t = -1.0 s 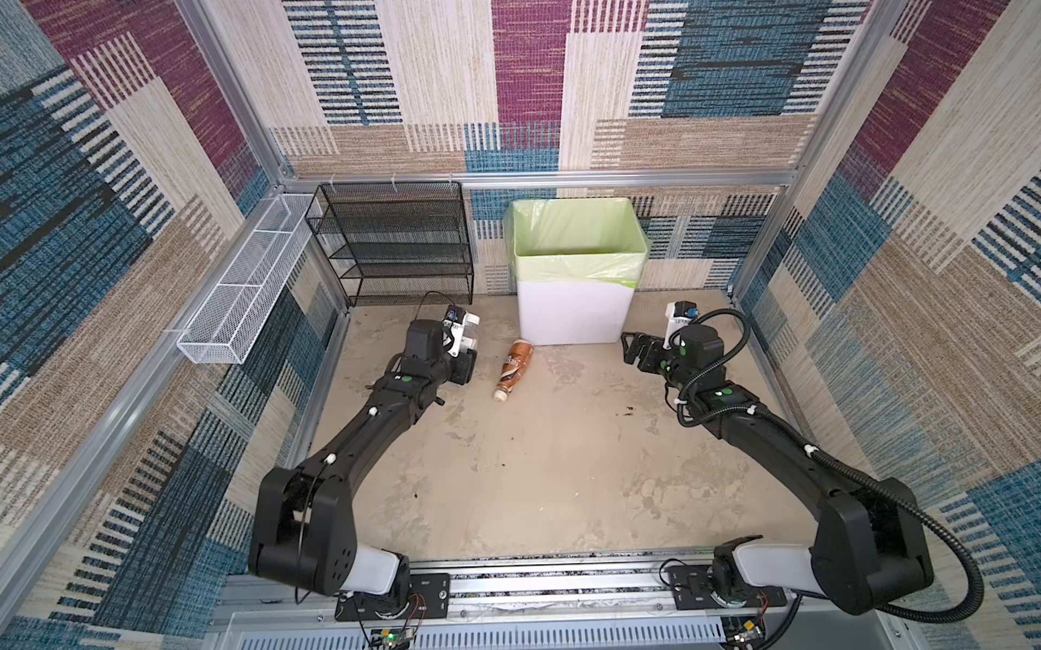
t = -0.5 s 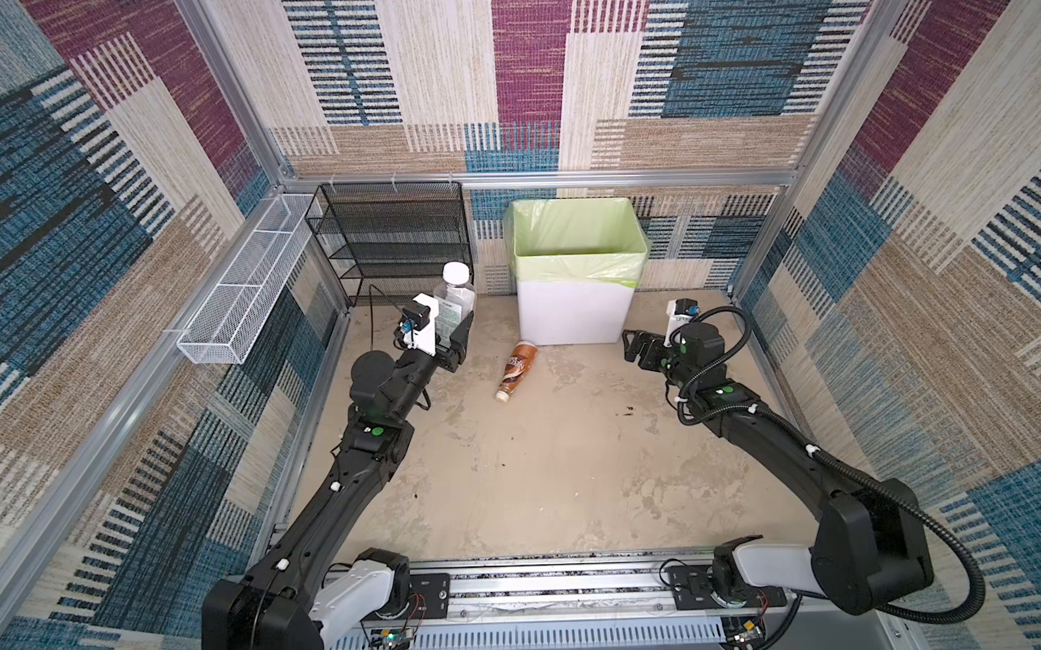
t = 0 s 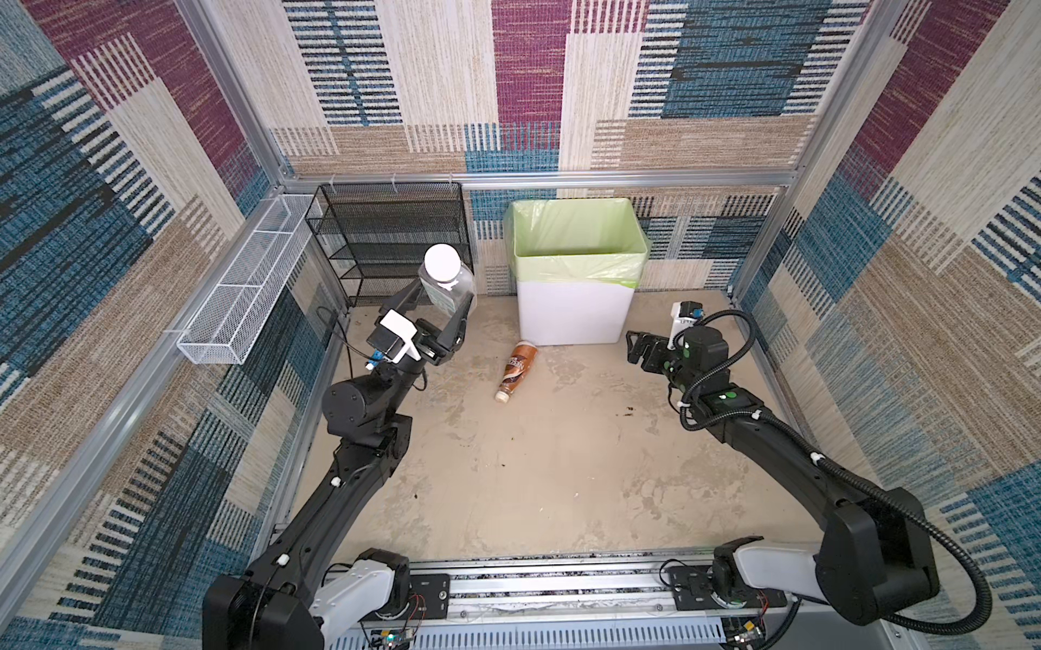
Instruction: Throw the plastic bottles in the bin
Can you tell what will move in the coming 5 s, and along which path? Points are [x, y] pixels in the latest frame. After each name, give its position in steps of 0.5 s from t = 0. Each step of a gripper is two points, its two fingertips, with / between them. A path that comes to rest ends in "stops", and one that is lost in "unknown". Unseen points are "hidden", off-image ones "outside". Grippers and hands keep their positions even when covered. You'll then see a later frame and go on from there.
clear bottle with white cap: [446, 281] [509, 146] [582, 231] hidden hidden hidden hidden hidden hidden hidden hidden
orange-brown plastic bottle: [514, 369] [514, 369] [514, 369] [514, 369] [514, 369] [515, 369] [525, 371] [564, 361] [634, 324] [647, 222] [622, 194]
left gripper: [420, 281]/[470, 294] [481, 149]/[526, 159] [510, 204]/[546, 207] [452, 264]/[490, 265] [400, 331]/[436, 331] [392, 340]/[429, 340] [393, 340]/[430, 340] [401, 341]/[439, 342] [407, 341]/[445, 342] [406, 340]/[445, 340] [402, 349]/[440, 348]
right gripper: [626, 336]/[636, 331] [619, 338]/[629, 332] [612, 342]/[621, 337] [582, 346]/[591, 339] [522, 360]/[530, 347] [503, 368]/[521, 356] [517, 372]/[535, 368] [554, 356]/[576, 353] [622, 315]/[653, 318] [637, 209]/[671, 215] [637, 196]/[670, 203]

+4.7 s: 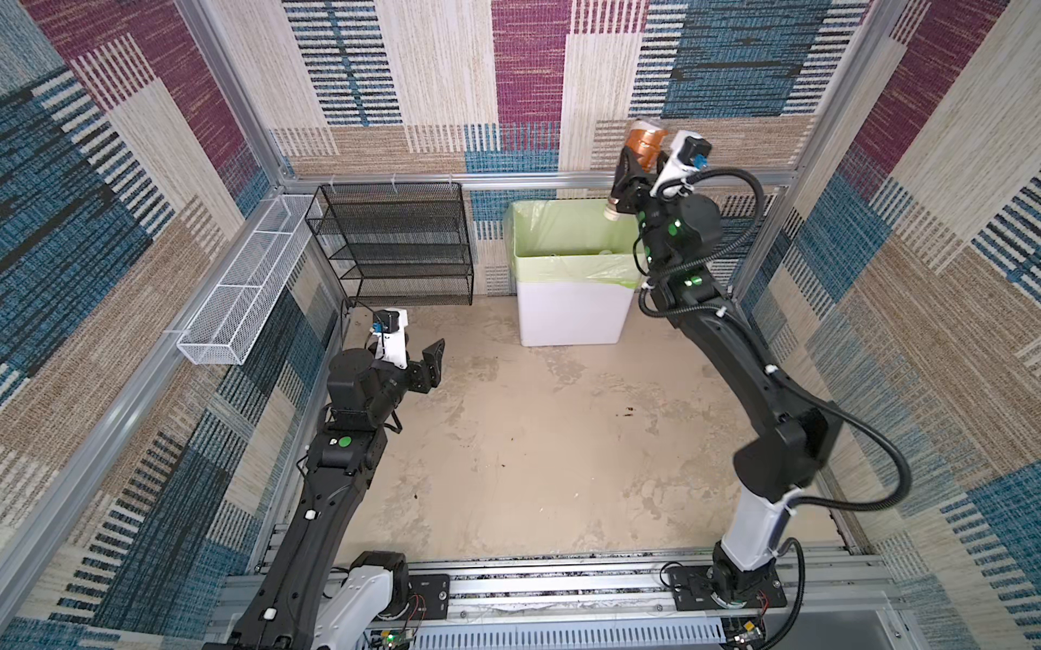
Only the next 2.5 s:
orange-brown plastic bottle: [634, 166] [613, 213] [600, 242] stops
left gripper: [405, 340]/[444, 340] [400, 355]/[437, 354] [392, 376]/[429, 374] [376, 398]/[418, 395] [383, 391]/[424, 389] [389, 387]/[429, 385]
right gripper: [625, 151]/[659, 158] [646, 226]/[678, 234] [673, 305]/[704, 314] [701, 374]/[735, 385] [686, 374]/[721, 380] [677, 374]/[712, 377]

